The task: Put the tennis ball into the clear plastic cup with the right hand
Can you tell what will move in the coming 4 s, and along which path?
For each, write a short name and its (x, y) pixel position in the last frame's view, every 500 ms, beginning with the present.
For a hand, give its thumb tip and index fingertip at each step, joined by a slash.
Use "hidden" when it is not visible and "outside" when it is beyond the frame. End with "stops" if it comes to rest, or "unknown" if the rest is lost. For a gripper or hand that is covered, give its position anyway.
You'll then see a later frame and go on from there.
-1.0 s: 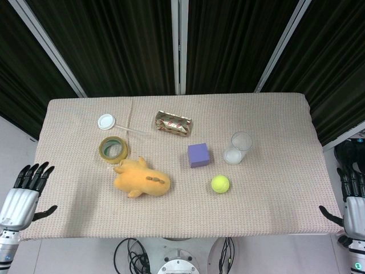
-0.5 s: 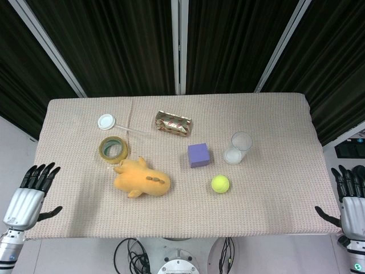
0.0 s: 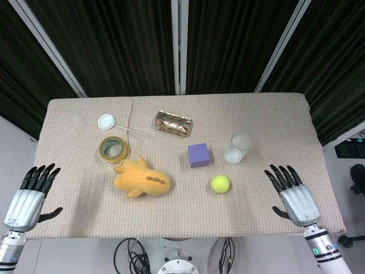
yellow tennis ball: (220, 184) (220, 184) (220, 184) (221, 184) (231, 162) (249, 139) (249, 138) (241, 145) (235, 154)
left robot hand: (62, 208)/(60, 168) (59, 211)/(56, 170) (58, 209)/(55, 168) (57, 209)/(54, 169) (58, 209)/(54, 169) (60, 207)/(57, 167) (59, 206)/(56, 166) (58, 205)/(56, 166) (56, 206)/(53, 166)
right robot hand: (273, 207)/(265, 171) (229, 199)/(217, 168) (222, 197)/(210, 170) (220, 194)/(213, 177) (229, 173)/(223, 153) (245, 149)/(242, 129) (245, 148)/(243, 128) (240, 156)/(240, 123) (260, 162)/(263, 124)

